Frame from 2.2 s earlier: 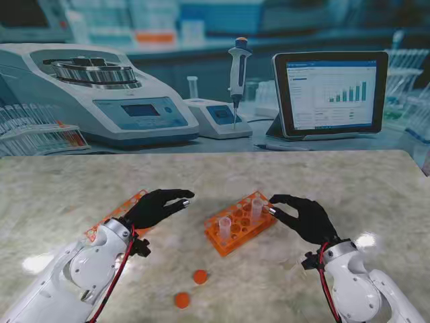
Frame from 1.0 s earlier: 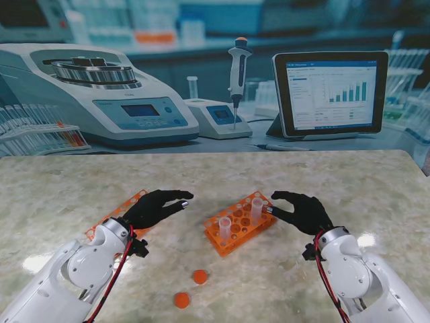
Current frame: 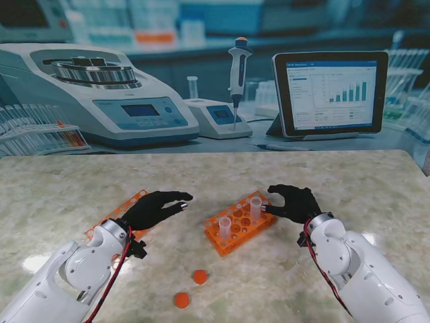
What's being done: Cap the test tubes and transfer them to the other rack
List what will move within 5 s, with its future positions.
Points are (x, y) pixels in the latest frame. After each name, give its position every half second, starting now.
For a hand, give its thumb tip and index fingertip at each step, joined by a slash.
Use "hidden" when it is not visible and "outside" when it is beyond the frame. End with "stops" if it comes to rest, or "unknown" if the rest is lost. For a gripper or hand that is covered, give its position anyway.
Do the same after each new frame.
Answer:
clear plastic test tube: (255, 211) (254, 209) (253, 209) (253, 210) (253, 210) (253, 210) (253, 209) (255, 208) (255, 207) (256, 204) (256, 202)
right black robot hand: (262, 208)/(268, 190) (259, 209)/(265, 188) (259, 210)/(266, 185) (255, 211)/(262, 187) (252, 215)/(257, 188) (248, 217)/(252, 192) (247, 218)/(248, 197) (247, 217)/(247, 202) (247, 215)/(247, 203) (248, 211)/(247, 200) (247, 208)/(246, 198)

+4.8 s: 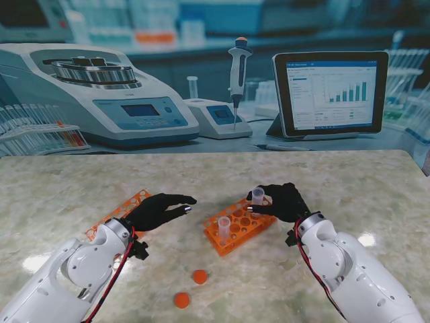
left black robot hand: (190, 209)/(196, 202) (191, 209)/(197, 203) (191, 209)/(197, 203) (191, 209)/(197, 203) (192, 209)/(198, 203) (192, 209)/(198, 203) (193, 209)/(199, 203) (193, 210)/(199, 203) (193, 224)/(198, 215) (196, 244)/(204, 229) (198, 257)/(209, 242)
right black robot hand: (248, 209)/(247, 198) (245, 207)/(245, 198) (242, 209)/(245, 200) (239, 203)/(244, 197) (238, 202)/(243, 196) (239, 203)/(245, 196) (240, 209)/(249, 198) (239, 208)/(248, 198) (242, 214)/(248, 201) (243, 218)/(250, 204) (243, 219)/(251, 204)

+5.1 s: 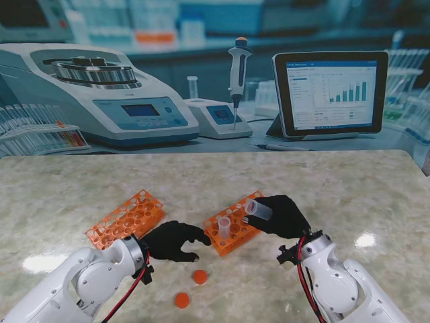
orange screw cap: (200, 277) (200, 277) (200, 277) (200, 277) (200, 277) (198, 273) (196, 268) (194, 262) (193, 259) stops
left black robot hand: (198, 259)/(210, 244) (201, 273)/(213, 260) (203, 281)/(214, 269) (201, 283)/(213, 273) (199, 286)/(210, 277) (197, 283)/(207, 276) (195, 275)/(205, 272) (193, 268)/(202, 268) (192, 265)/(200, 266) stops

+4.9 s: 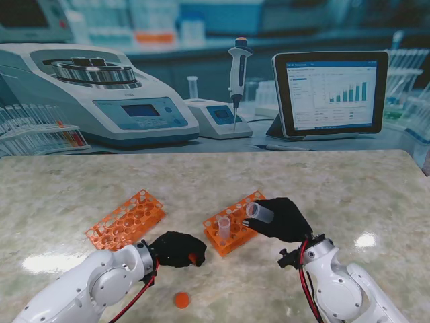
clear plastic test tube: (260, 213) (260, 213) (259, 213) (259, 213) (259, 213) (259, 213) (256, 213) (254, 213) (252, 213) stops
orange screw cap: (192, 258) (192, 257) (193, 254) (193, 250) (196, 243) (200, 234) (205, 224) (210, 215) (214, 208) (217, 204) (221, 206)
left black robot hand: (191, 264)/(200, 265) (191, 263)/(200, 264) (191, 260)/(200, 262) (192, 256)/(201, 258) (195, 248)/(204, 250) (199, 238)/(207, 240) (203, 229)/(213, 231) (208, 220)/(218, 221) (212, 213)/(222, 213) (214, 211)/(224, 210) (216, 212)/(226, 213)
right black robot hand: (243, 223)/(251, 207) (243, 223)/(251, 207) (242, 223)/(251, 207) (242, 223)/(251, 207) (242, 223)/(251, 207) (241, 223)/(250, 207) (239, 223)/(248, 207) (237, 224)/(245, 207) (236, 224)/(243, 207) stops

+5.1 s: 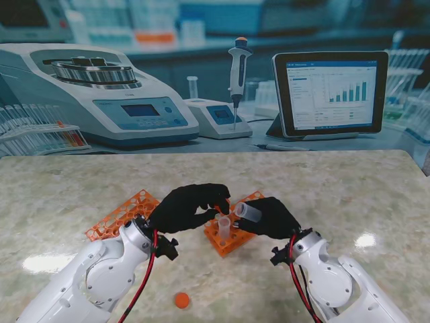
orange screw cap: (222, 206) (227, 213) (232, 215) (236, 214) (239, 210) (242, 210) (244, 212) (244, 213) (243, 212) (240, 210) (240, 209)
left black robot hand: (216, 213)/(226, 213) (221, 219)/(231, 221) (226, 221)/(236, 222) (230, 221)/(241, 221) (234, 217)/(244, 217) (237, 218)/(246, 217) (239, 220)/(248, 219) (239, 221)/(248, 219) (238, 220)/(248, 218) stops

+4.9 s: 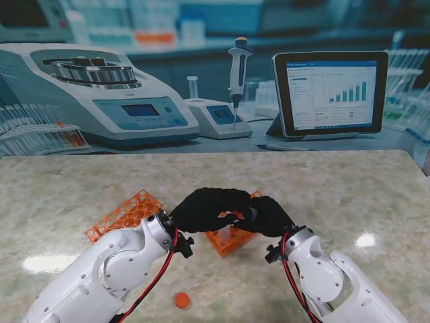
left black robot hand: (236, 218)/(249, 217) (237, 219)/(249, 216) (241, 219)/(251, 215) (245, 220)/(253, 214) (249, 220)/(257, 211) (251, 219)/(261, 206) (250, 215)/(261, 197) (242, 215)/(252, 189) (234, 219)/(244, 189) (234, 223)/(243, 194) (236, 222)/(245, 195)

